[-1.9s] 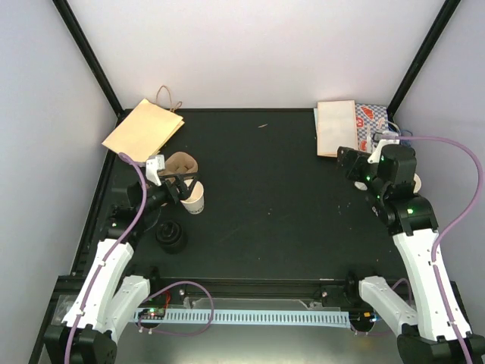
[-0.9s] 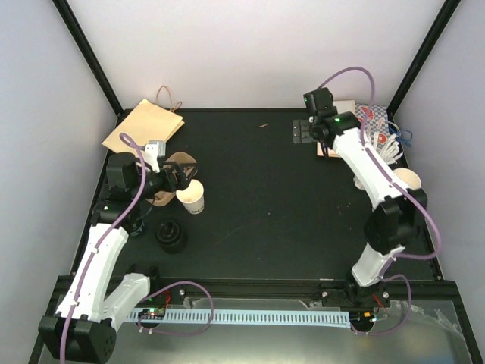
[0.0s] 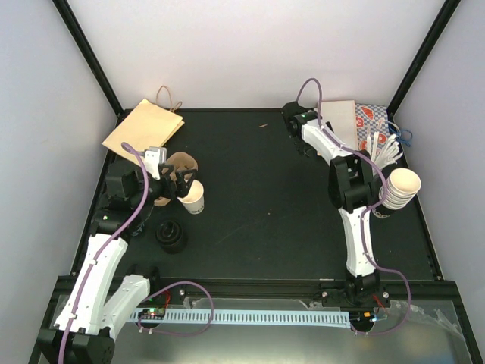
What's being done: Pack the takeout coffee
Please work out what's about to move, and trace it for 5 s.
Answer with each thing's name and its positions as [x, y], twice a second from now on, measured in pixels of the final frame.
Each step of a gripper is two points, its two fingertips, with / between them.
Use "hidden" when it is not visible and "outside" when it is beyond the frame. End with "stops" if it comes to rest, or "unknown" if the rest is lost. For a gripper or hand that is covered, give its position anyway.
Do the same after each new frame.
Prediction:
blue checkered paper bag: [353, 130] [353, 129] [356, 125] [358, 120] [358, 114] [330, 130] [303, 154] [287, 187] stops
robot's left gripper: [173, 167]/[196, 171] [172, 166]/[196, 171] [173, 166]/[196, 171] [173, 167]/[197, 172] [173, 168]/[197, 173] [173, 168]/[197, 172] [173, 169]/[196, 171] [186, 175]/[204, 173] [221, 181]/[242, 187] [245, 182]/[270, 190] [255, 184]/[280, 192]
robot's right gripper: [312, 147]/[335, 137] [314, 152]/[335, 140] [323, 152]/[333, 145] [333, 143]/[334, 142] [342, 120]/[343, 119] [317, 107]/[318, 106] [279, 159]/[280, 158] [254, 189]/[273, 176] [280, 169]/[300, 166] [303, 183]/[320, 185] [317, 180]/[333, 184]

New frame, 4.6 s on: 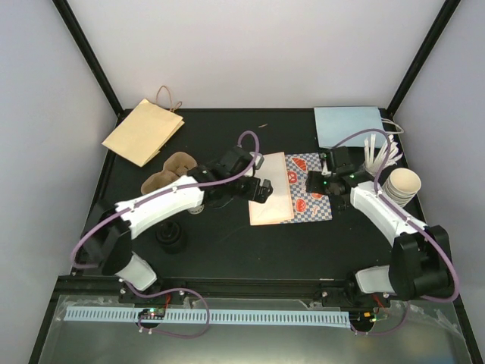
blue checkered paper bag: [289, 189] [289, 189] [289, 189] [289, 189] [289, 188] [290, 187] [295, 183] [299, 184] [302, 187] [298, 188] [294, 190]
robot's left gripper: [247, 183]/[272, 191] [255, 184]/[280, 192] [250, 188]/[274, 198] [248, 187]/[273, 197] [245, 187]/[270, 198] [243, 185]/[267, 196] [242, 179]/[267, 191] [251, 174]/[275, 186] [252, 177]/[276, 187] [246, 173]/[269, 180] [246, 168]/[261, 176]
robot's right gripper: [306, 183]/[324, 185] [319, 179]/[335, 184] [330, 176]/[347, 183] [330, 177]/[344, 183] [332, 175]/[345, 182] [333, 169]/[333, 169] [318, 151]/[318, 151] [311, 150]/[311, 150] [296, 156]/[296, 156] [284, 164]/[284, 164] [270, 176]/[271, 176]

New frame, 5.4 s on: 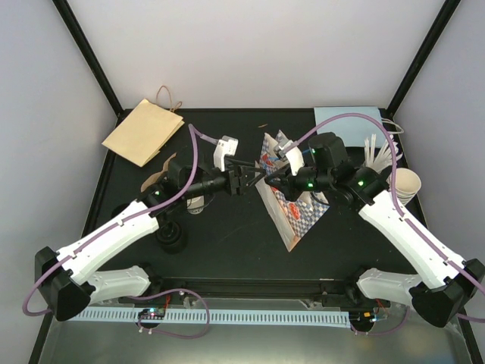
blue checkered paper bag: [290, 192] [290, 193] [285, 193] [282, 193] [282, 193] [280, 193] [278, 194] stops
robot's left gripper: [253, 166]/[265, 172] [262, 167]/[263, 168] [259, 164]/[259, 165] [259, 165]/[259, 165] [260, 166]/[260, 166] [261, 167]/[261, 167] [261, 165]/[262, 165] stops
robot's right gripper: [266, 181]/[266, 181] [263, 185]/[264, 184] [268, 184]/[283, 170] [280, 181]/[304, 160] [286, 163]/[316, 150] [274, 177]/[301, 159] [272, 187]/[296, 169] [272, 197]/[293, 179] [269, 201]/[289, 183] [264, 201]/[283, 184] [263, 199]/[281, 183]

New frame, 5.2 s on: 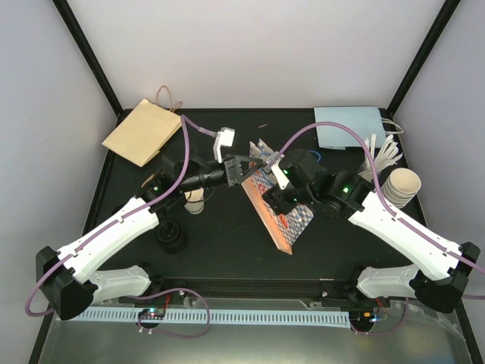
blue checkered paper bag: [277, 196] [274, 198] [277, 189] [277, 178] [277, 172] [277, 171] [279, 167] [284, 157] [286, 161] [284, 166] [281, 167]
robot's left gripper: [262, 162]/[262, 162] [262, 161]/[263, 161] [249, 167]/[261, 171] [231, 184]/[248, 188] [238, 192]/[254, 194] [255, 186]/[269, 186] [247, 194]/[257, 192] [250, 200]/[256, 198] [247, 193]/[256, 192] [251, 190]/[262, 189] [255, 190]/[264, 189]
robot's right gripper: [264, 197]/[281, 183] [274, 187]/[280, 183] [279, 179]/[280, 179] [284, 166]/[284, 166] [286, 166]/[286, 166] [285, 165]/[285, 165] [290, 164]/[290, 164] [297, 155]/[297, 155] [295, 158]/[295, 158] [292, 163]/[292, 163] [289, 163]/[289, 163]

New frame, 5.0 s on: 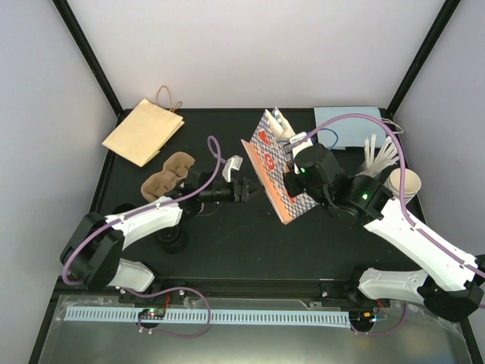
blue checkered paper bag: [280, 168] [279, 170] [280, 172] [286, 172] [292, 172] [292, 172] [291, 171] [287, 171] [288, 171] [300, 172] [290, 178]
robot's left gripper: [255, 190]/[264, 189] [258, 188]/[265, 186] [259, 187]/[262, 186] [258, 192]/[258, 192] [252, 195]/[252, 195] [248, 196]/[249, 196] [248, 195]/[248, 195] [248, 196]/[249, 196] [247, 196]/[248, 196] [237, 191]/[248, 192] [226, 184]/[242, 189]
robot's right gripper: [289, 163]/[289, 163] [288, 166]/[288, 166] [289, 168]/[289, 168] [302, 165]/[302, 165] [320, 158]/[320, 158] [322, 157]/[322, 157] [322, 156]/[322, 156] [304, 156]/[304, 156] [299, 156]/[299, 156] [307, 155]/[307, 155] [297, 158]/[297, 158]

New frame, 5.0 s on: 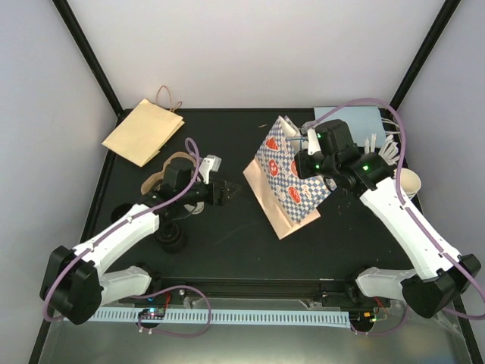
blue checkered paper bag: [289, 178] [283, 199] [283, 199] [283, 200] [286, 205] stops
robot's left gripper: [225, 184]/[241, 189] [212, 178]/[233, 183] [211, 175]/[232, 182] [213, 172]/[233, 179] [238, 175]/[258, 187] [256, 178]/[279, 192] [255, 178]/[278, 193] [253, 178]/[275, 194] [256, 179]/[278, 196] [274, 177]/[292, 192] [287, 176]/[297, 185]
robot's right gripper: [296, 159]/[297, 158] [285, 162]/[291, 160] [281, 162]/[287, 160] [296, 156]/[304, 153] [315, 163]/[324, 161] [328, 185]/[343, 189] [329, 179]/[343, 189] [334, 186]/[343, 194] [327, 167]/[327, 167] [304, 164]/[304, 165] [297, 164]/[298, 164]

